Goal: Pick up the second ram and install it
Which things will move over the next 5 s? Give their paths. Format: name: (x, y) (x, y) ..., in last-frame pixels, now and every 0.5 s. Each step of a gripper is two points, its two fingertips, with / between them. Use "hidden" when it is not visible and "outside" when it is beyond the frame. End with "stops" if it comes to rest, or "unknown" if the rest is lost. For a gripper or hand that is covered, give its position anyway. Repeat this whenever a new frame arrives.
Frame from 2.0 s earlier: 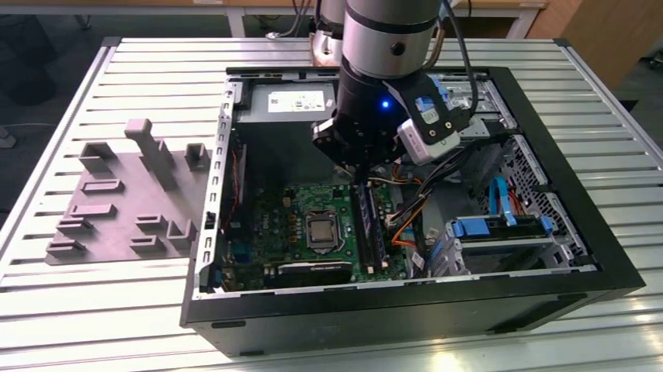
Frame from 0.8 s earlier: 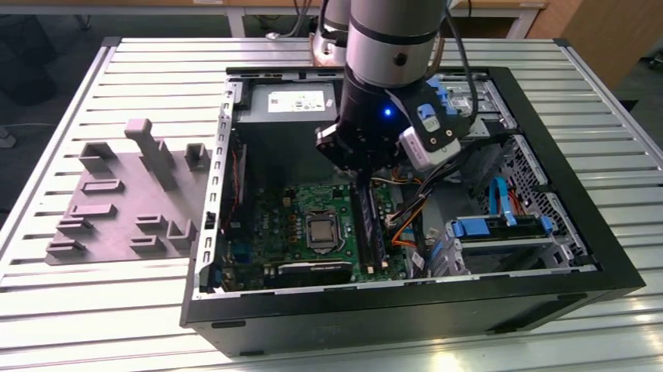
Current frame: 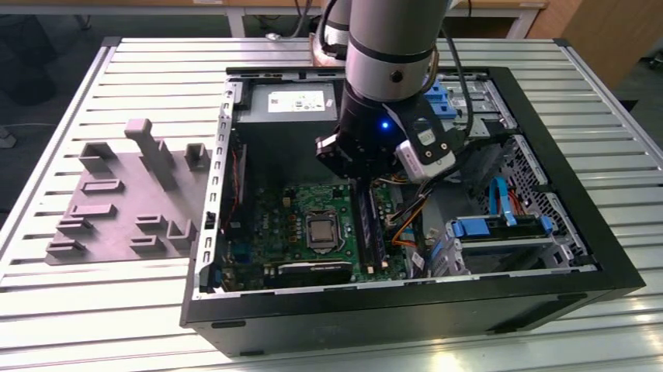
RAM stick: (358, 204) (358, 205) (358, 207) (358, 210) (358, 213) (358, 215) (358, 217) (358, 219) stops
gripper: (363, 195)/(360, 195) (362, 197)/(360, 197) (362, 197)/(360, 198) (363, 200)/(360, 200) (363, 202)/(360, 202) (363, 204)/(360, 205) stops

